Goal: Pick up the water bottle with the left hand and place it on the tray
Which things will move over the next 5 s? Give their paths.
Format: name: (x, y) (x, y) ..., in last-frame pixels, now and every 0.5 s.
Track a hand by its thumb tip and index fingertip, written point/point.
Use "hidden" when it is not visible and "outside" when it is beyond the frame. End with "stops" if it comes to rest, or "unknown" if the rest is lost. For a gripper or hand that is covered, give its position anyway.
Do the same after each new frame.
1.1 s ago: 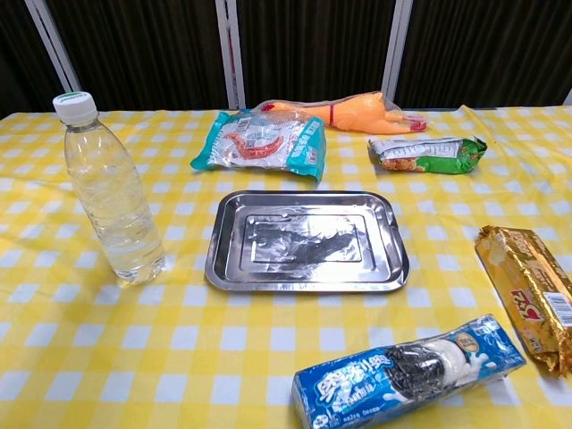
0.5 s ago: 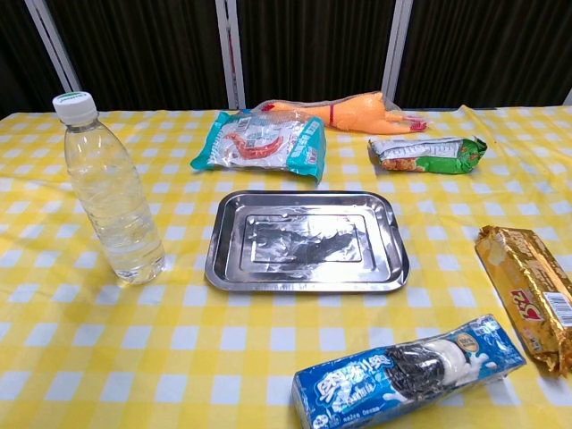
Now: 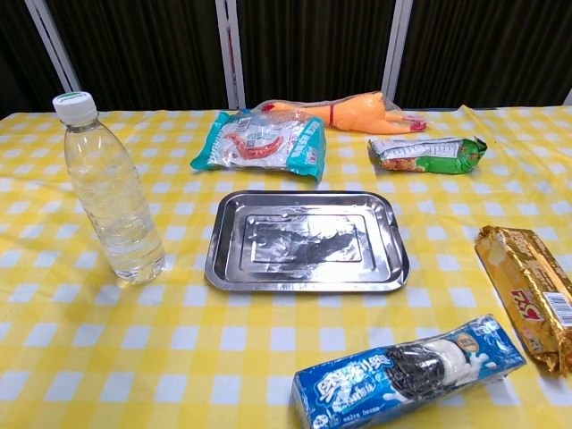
clear water bottle: (113, 195) (113, 195) (118, 196) (133, 165) (168, 107) (247, 37) (234, 18) (172, 85) (207, 95) (326, 107) (240, 85)
left robot hand: outside (60, 240)/(77, 170) (123, 252)/(138, 195) (155, 218)/(167, 179) (196, 155)/(206, 127) (271, 72)/(273, 50) outside (182, 148)/(196, 126) (231, 143)/(242, 118) (351, 154)/(354, 124) (263, 131)/(266, 105)

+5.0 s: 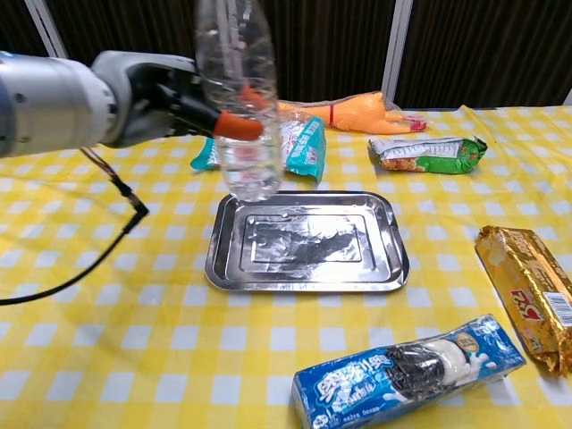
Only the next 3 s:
clear water bottle: (240, 85) (16, 76) (112, 105) (263, 126) (302, 159) (308, 177) (310, 187)
left robot hand: (263, 131)/(266, 105) (25, 88)/(42, 71) (122, 131)/(135, 110) (283, 176)/(287, 152) (320, 206)/(317, 179) (325, 220)/(320, 189) (321, 231)/(310, 176)

